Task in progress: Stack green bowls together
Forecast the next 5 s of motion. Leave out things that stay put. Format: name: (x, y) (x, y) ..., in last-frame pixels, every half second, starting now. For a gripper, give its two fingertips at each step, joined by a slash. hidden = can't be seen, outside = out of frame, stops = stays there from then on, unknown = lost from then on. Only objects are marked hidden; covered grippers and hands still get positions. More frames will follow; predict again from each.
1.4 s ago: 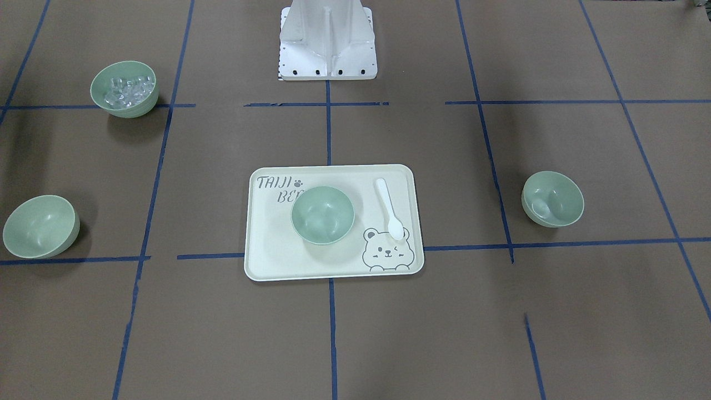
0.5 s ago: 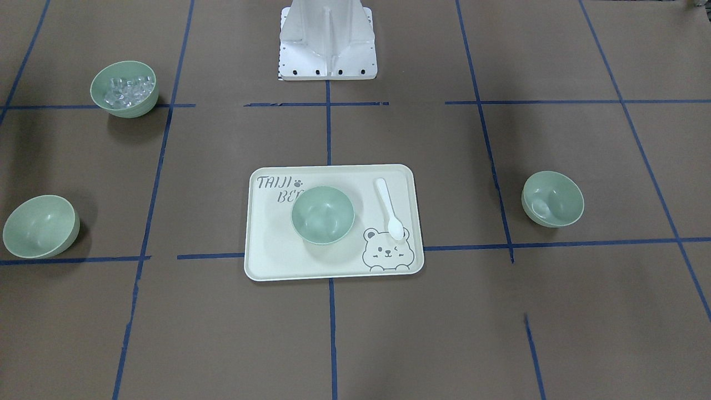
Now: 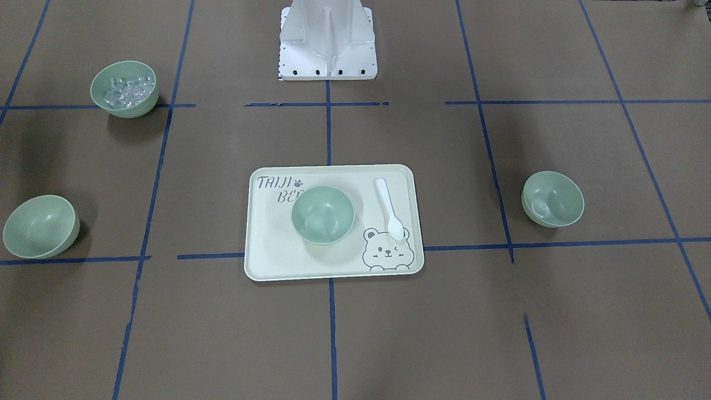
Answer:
small green bowl: (552, 199) (552, 199) (552, 199) (552, 199) (541, 198) (524, 198) (446, 202) (367, 205) (347, 208) (334, 210) (322, 212)
robot's left gripper: outside outside/(668, 189) (639, 206)/(602, 207) (598, 205)/(565, 206) (573, 206)/(569, 206) (550, 203)/(548, 203) (463, 213)/(461, 213) (361, 207)/(359, 208) (346, 209)/(344, 209) (349, 211)/(347, 211) (357, 211)/(344, 212)

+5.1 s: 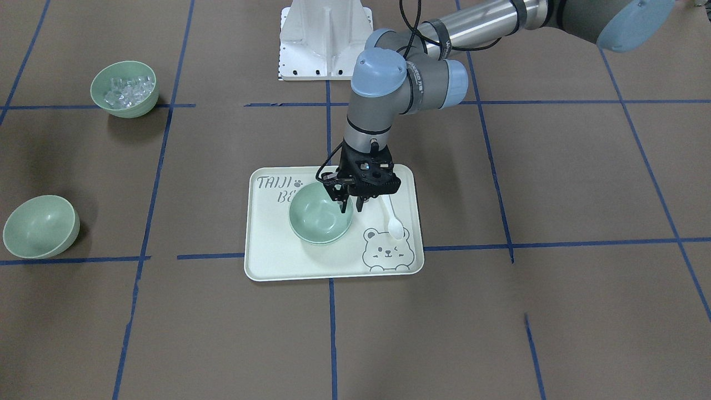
small green bowl: (41, 227) (41, 227) (41, 227) (41, 227) (41, 227) (41, 227) (57, 228) (88, 230) (140, 226) (237, 209) (319, 197)
robot's left gripper: (362, 211)/(343, 213) (447, 218)/(404, 214) (676, 219)/(624, 207) outside outside outside outside outside outside outside outside
robot's right gripper: outside outside outside outside (5, 207)/outside (29, 223)/outside (25, 228)/(9, 231) (47, 235)/(45, 235) (143, 232)/(141, 232) (258, 201)/(256, 202) (288, 199)/(286, 199)

